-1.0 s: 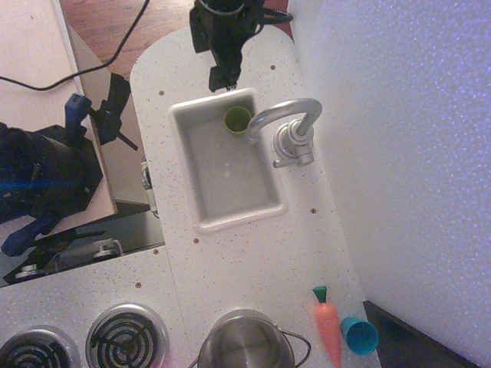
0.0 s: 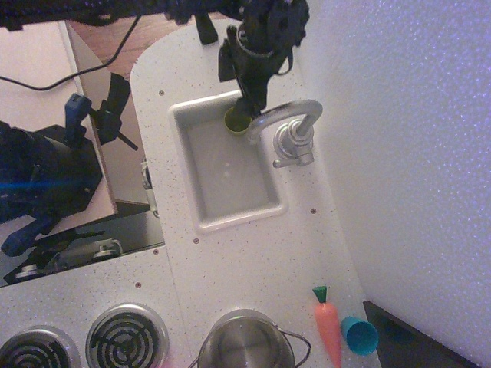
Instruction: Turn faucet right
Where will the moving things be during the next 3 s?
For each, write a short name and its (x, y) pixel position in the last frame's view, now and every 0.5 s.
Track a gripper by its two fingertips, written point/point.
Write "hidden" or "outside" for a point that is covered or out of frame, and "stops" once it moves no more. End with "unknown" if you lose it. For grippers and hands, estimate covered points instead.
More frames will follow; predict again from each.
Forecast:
silver faucet: (290, 130) (298, 137) (309, 146) (305, 144) stops
black robot gripper: (222, 81)/(235, 114) (237, 92)/(251, 128) (262, 102)/(277, 140) outside outside outside outside

